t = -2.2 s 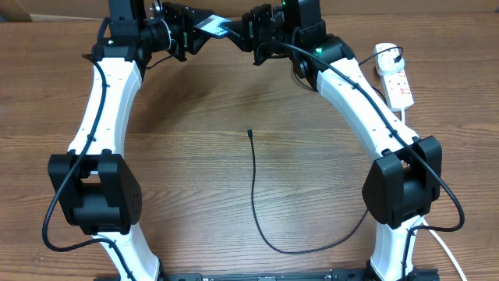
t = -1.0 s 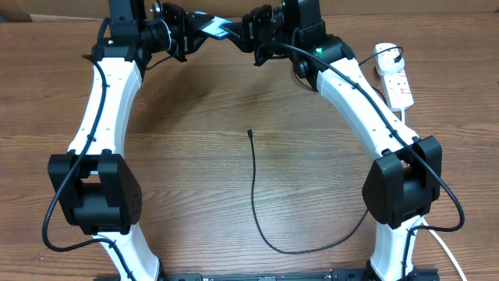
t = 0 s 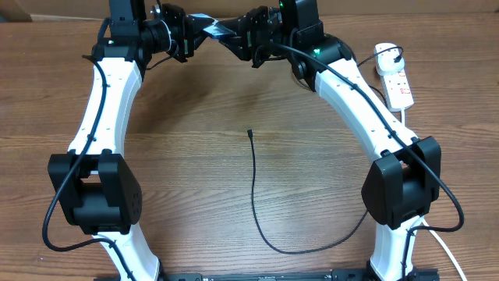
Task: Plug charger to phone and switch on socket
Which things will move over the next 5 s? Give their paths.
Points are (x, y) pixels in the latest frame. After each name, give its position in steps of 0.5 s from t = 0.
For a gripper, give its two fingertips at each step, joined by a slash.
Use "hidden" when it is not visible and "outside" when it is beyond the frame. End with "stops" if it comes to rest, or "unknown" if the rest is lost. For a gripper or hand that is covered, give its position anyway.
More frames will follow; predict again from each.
Galaxy smartphone: (211, 26) (209, 24) (211, 27) (212, 27) (212, 28) (218, 41) (224, 44) (209, 40) (200, 40) (196, 39) (193, 39)
robot's left gripper: (212, 27)/(212, 23) (212, 25)/(212, 25) (211, 29)/(211, 29) (211, 30)/(211, 30) (211, 32)/(211, 32) (217, 44)/(217, 44) (223, 48)/(223, 48) (206, 43)/(206, 43) (199, 44)/(199, 44) (193, 43)/(193, 43) (193, 43)/(193, 43)
robot's right gripper: (220, 29)/(222, 41) (218, 30)/(221, 43) (224, 23)/(236, 57) (275, 37)/(288, 68) (296, 73)/(319, 93) (291, 88)/(321, 101) (275, 106)/(305, 114) (265, 110)/(290, 116) (261, 119)/(283, 124) (250, 132)/(268, 135) (247, 136)/(265, 138)

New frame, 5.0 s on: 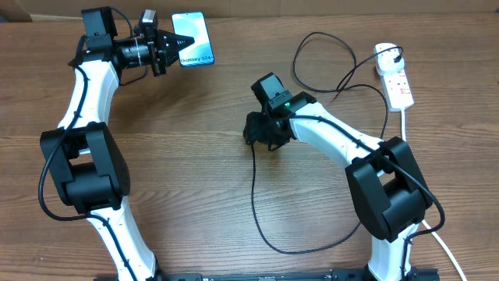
black charger cable plug: (250, 133) (250, 133) (250, 133) (250, 133) (250, 133) (250, 133) (248, 133) (246, 133) (242, 133) (233, 130) (241, 122)
robot's right gripper: (247, 136)/(265, 138) (243, 140)/(258, 141) (245, 139)/(259, 139) (242, 142)/(254, 141) (243, 140)/(255, 139) (244, 139)/(253, 139) (247, 139)/(250, 139) (248, 140)/(248, 140) (246, 137)/(246, 137) (233, 136)/(233, 136) (239, 129)/(239, 129)

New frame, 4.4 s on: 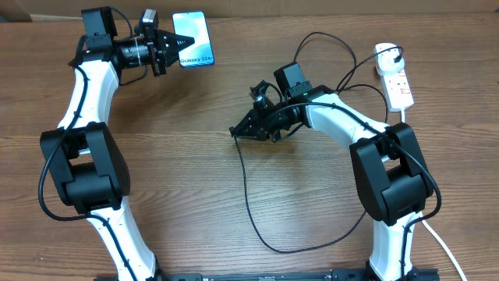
Galaxy smartphone: (193, 39) (200, 41) (209, 43) (221, 47) (237, 52) (247, 53) (246, 48) stops
black charger cable plug: (232, 131) (240, 123) (250, 117) (257, 114) (256, 112) (255, 105) (253, 93) (253, 87) (252, 79) stops
robot's left gripper: (193, 43)/(193, 43) (200, 44)/(200, 44) (209, 46)/(209, 46) (224, 51)/(224, 51) (235, 54)/(235, 54) (246, 57)/(246, 57) (245, 52)/(245, 52) (245, 48)/(245, 48) stops
robot's right gripper: (234, 135)/(234, 135) (237, 131)/(237, 131) (257, 125)/(257, 125) (260, 121)/(260, 121) (260, 119)/(260, 119) (259, 116)/(259, 116) (256, 98)/(256, 98) (255, 94)/(255, 94) (254, 86)/(254, 86) stops

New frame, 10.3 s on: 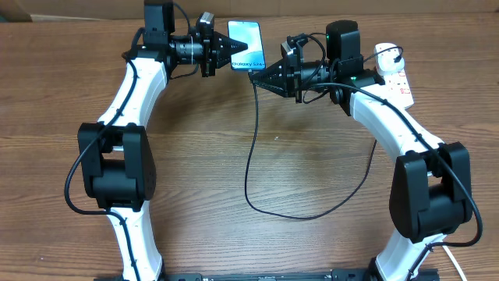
Galaxy smartphone: (246, 46) (246, 46) (247, 46) (248, 47) (249, 47) (251, 47) (253, 49) (256, 50) (260, 52) (250, 48) (235, 52)
black charger cable plug: (251, 74) (251, 74) (251, 74) (252, 75) (252, 75) (252, 76) (254, 78) (256, 80) (259, 82) (251, 78) (238, 84)
robot's left gripper: (247, 49)/(247, 49) (247, 49)/(247, 49) (247, 49)/(247, 49) (249, 50)/(249, 50) (249, 50)/(249, 50) (250, 50)/(250, 50) (252, 51)/(252, 51) (252, 51)/(252, 51) (260, 55)/(260, 55) (249, 50)/(249, 50) (234, 55)/(234, 55)
robot's right gripper: (254, 81)/(254, 81) (254, 81)/(254, 81) (254, 82)/(254, 82) (254, 82)/(254, 82) (254, 82)/(254, 82) (254, 81)/(254, 81) (254, 80)/(254, 80) (254, 79)/(254, 79) (254, 68)/(257, 82) (253, 65)/(258, 85) (270, 64)/(276, 87)

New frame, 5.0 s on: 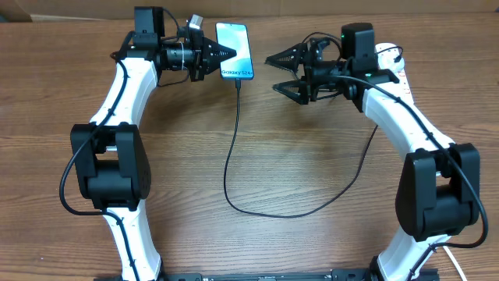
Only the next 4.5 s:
Galaxy smartphone: (235, 52) (235, 60) (238, 71) (244, 83) (244, 86) (247, 88) (247, 90) (246, 93) stops
black charger cable plug: (238, 84) (240, 92) (242, 101) (246, 112) (246, 115) (249, 117) (250, 120) (249, 123) stops
robot's left gripper: (234, 55)/(234, 55) (234, 66)/(234, 66) (238, 73)/(238, 73) (244, 88)/(244, 88) (247, 86)/(248, 86) (248, 90)/(248, 90) (249, 92)/(249, 92) (243, 98)/(248, 94) (240, 100)/(248, 93) (227, 101)/(235, 95)
robot's right gripper: (270, 64)/(276, 87) (283, 69)/(291, 91) (296, 72)/(304, 93) (297, 75)/(306, 95) stops

